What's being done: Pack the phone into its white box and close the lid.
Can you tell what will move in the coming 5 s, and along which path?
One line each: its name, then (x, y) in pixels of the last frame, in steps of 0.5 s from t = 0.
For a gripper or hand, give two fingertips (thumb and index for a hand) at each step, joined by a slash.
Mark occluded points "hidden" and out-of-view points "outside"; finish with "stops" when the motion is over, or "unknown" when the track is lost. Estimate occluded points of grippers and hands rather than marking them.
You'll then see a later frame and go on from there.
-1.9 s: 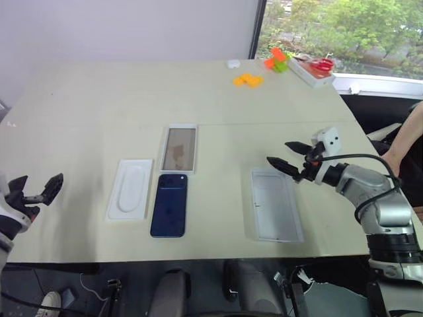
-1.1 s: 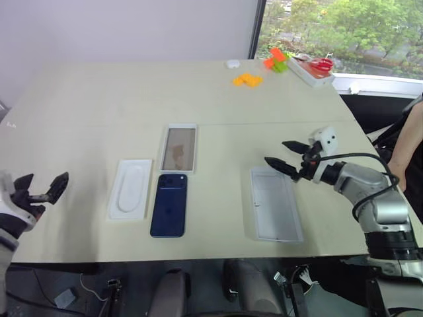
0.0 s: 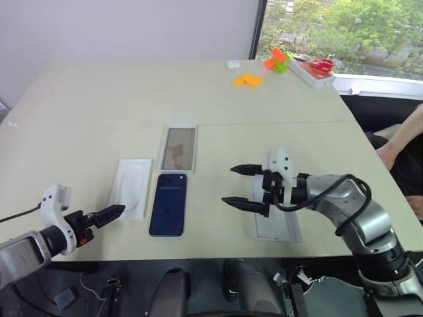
white moulded insert tray: (130, 189) (134, 188) (127, 167) (173, 143) (179, 144) (179, 144) (178, 144) (177, 147) (176, 147) (175, 147) (179, 147)
left gripper: (125, 206)/(106, 214) (122, 203)/(119, 207) (114, 181)/(113, 185) (161, 155)/(159, 159) (167, 153)/(165, 157) (168, 153)/(165, 157) (167, 152)/(164, 155) (172, 149)/(162, 156) (158, 138)/(146, 146) (136, 149)/(114, 149) (132, 157)/(107, 153)
right gripper: (221, 199)/(230, 170) (216, 205)/(224, 174) (215, 205)/(223, 174) (211, 202)/(219, 170) (212, 194)/(222, 164) (214, 185)/(228, 159) (215, 185)/(229, 159) (215, 186)/(229, 160) (212, 184)/(225, 157) (195, 153)/(199, 146) (186, 145)/(188, 143)
human hand on the left: (391, 166)/(384, 171) (395, 173)/(387, 176) stops
human hand on the right: (406, 197)/(410, 203) (412, 206)/(416, 212) (414, 211)/(418, 217) (414, 212)/(418, 218) (415, 213)/(419, 219) (415, 213)/(419, 219) (415, 213)/(419, 219) (415, 213)/(419, 219) (413, 211)/(417, 217) stops

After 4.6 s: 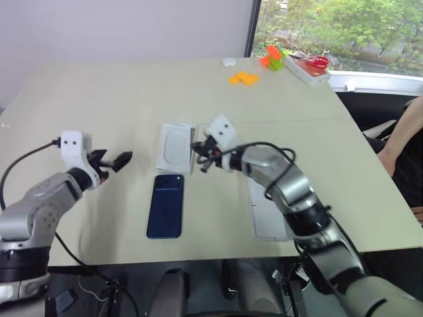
white moulded insert tray: (174, 147) (180, 147) (185, 147) stops
white box base: (178, 149) (182, 148) (186, 148) stops
left gripper: (132, 153)/(106, 150) (132, 158)/(107, 153) (132, 164)/(107, 157) (134, 168)/(109, 161) (136, 173)/(112, 167) (140, 191)/(119, 188) (151, 202)/(138, 206) (162, 200)/(150, 208) (166, 196)/(155, 204) (171, 199)/(160, 206) (169, 203)/(160, 209)
right gripper: (190, 146)/(192, 144) (185, 145)/(187, 143) (179, 144)/(181, 142) (183, 149)/(185, 147) (193, 161)/(195, 159) (196, 183)/(197, 181) (194, 194)/(195, 192) (185, 200)/(186, 198) (184, 199)/(185, 197) (187, 194)/(188, 192) (187, 194)/(188, 192)

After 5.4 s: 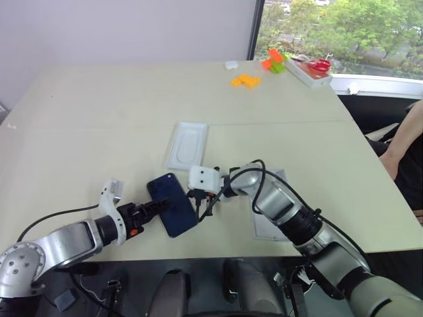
white moulded insert tray: (188, 147) (188, 147) (188, 147) (188, 147) (188, 147) (188, 147) (188, 147) (188, 147) (188, 144) (201, 180) (204, 183)
white box base: (188, 148) (188, 148) (188, 148) (188, 148) (188, 148) (188, 148) (188, 148) (188, 148) (188, 145) (201, 182) (204, 184)
dark blue phone: (172, 205) (170, 205) (167, 205) (163, 204) (163, 204) (163, 202) (136, 185) (133, 179) (135, 178) (141, 167) (170, 168)
left gripper: (171, 203)/(161, 209) (168, 196)/(157, 203) (168, 192)/(156, 200) (169, 193)/(158, 201) (167, 205)/(160, 209) (166, 205)/(162, 209) (141, 187)/(139, 191) (140, 182)/(137, 186) (143, 180)/(140, 185) (148, 170)/(145, 175) (174, 173)/(172, 178)
right gripper: (186, 195)/(188, 193) (185, 197)/(186, 195) (182, 199)/(183, 197) (179, 201)/(180, 199) (178, 201)/(180, 199) (177, 201)/(179, 199) (186, 189)/(188, 178) (184, 178)/(190, 165) (188, 172)/(192, 164) (210, 211)/(212, 206) (213, 219)/(211, 204)

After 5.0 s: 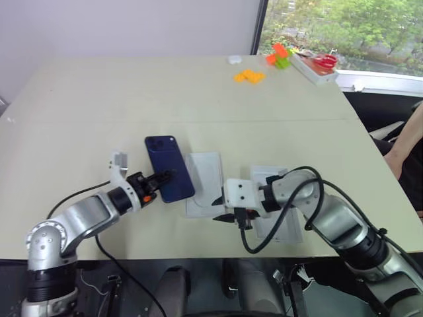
white moulded insert tray: (204, 183) (204, 183) (204, 183) (204, 185) (201, 187) (201, 188) (201, 188) (201, 188) (203, 188) (209, 188) (214, 188)
white box base: (204, 184) (204, 184) (204, 184) (204, 186) (201, 188) (201, 189) (201, 190) (201, 190) (203, 190) (209, 190) (214, 190)
dark blue phone: (170, 168) (196, 170) (198, 178) (201, 184) (199, 187) (200, 188) (200, 188) (200, 188) (203, 188) (209, 189) (214, 189)
left gripper: (174, 173)/(172, 178) (201, 174)/(198, 178) (201, 182)/(199, 186) (204, 188)/(201, 192) (210, 185)/(196, 191) (189, 186)/(174, 193) (156, 180)/(135, 177) (158, 184)/(144, 177) (176, 190)/(169, 184) (183, 191)/(177, 186) (183, 190)/(176, 184)
right gripper: (213, 219)/(211, 204) (229, 203)/(230, 192) (229, 203)/(230, 191) (229, 203)/(230, 191) (229, 204)/(230, 192) (227, 204)/(228, 192) (227, 189)/(229, 179) (228, 185)/(230, 180) (230, 186)/(233, 181) (238, 185)/(244, 173) (245, 182)/(258, 159)

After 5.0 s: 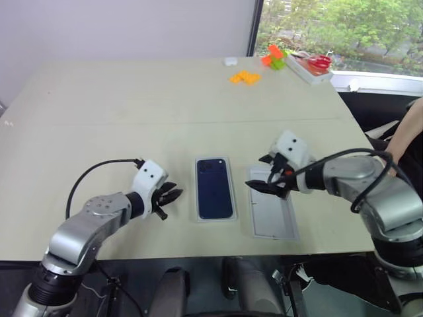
white box lid with phone picture: (275, 205) (275, 205) (274, 195) (204, 150) (178, 178) (178, 181) (195, 189) (199, 194) (199, 194) (202, 192) (203, 188)
left gripper: (183, 190)/(176, 184) (190, 193)/(185, 185) (196, 203)/(192, 193) (156, 173)/(149, 166) (147, 170)/(140, 164) (156, 168)/(149, 162) (185, 174)/(180, 167) (171, 167)/(165, 162) (162, 186)/(159, 183) (177, 194)/(175, 192) (181, 189)/(180, 187)
right gripper: (245, 182)/(258, 159) (241, 193)/(258, 181) (247, 188)/(251, 190) (192, 131)/(198, 135) (167, 151)/(176, 158) (169, 155)/(177, 161) (211, 150)/(218, 155) (235, 158)/(239, 157) (233, 173)/(235, 171) (223, 182)/(225, 180) (222, 181)/(224, 179)
human hand on the right: (413, 209)/(417, 215) (412, 209)/(416, 215) (412, 209)/(416, 215) (411, 209)/(415, 215) (407, 206)/(411, 213) (405, 205)/(409, 211) (407, 205)/(411, 211) (408, 203)/(411, 210) (406, 203)/(410, 210) stops

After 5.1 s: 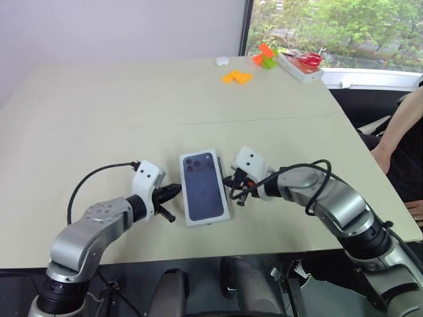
left gripper: (182, 188)/(180, 186) (183, 177)/(182, 175) (183, 186)/(182, 184) (184, 185)/(183, 183) (184, 185)/(183, 183) (180, 182)/(179, 180) (178, 163)/(176, 162) (194, 158)/(192, 156) (183, 163)/(181, 161) (174, 183)/(172, 181) (188, 190)/(187, 188)
right gripper: (223, 181)/(225, 179) (223, 180)/(225, 178) (224, 179)/(226, 177) (225, 181)/(227, 179) (225, 182)/(227, 180) (233, 182)/(235, 180) (227, 183)/(229, 181) (225, 199)/(226, 197) (226, 192)/(228, 190) (229, 177)/(231, 175) (229, 180)/(231, 178)

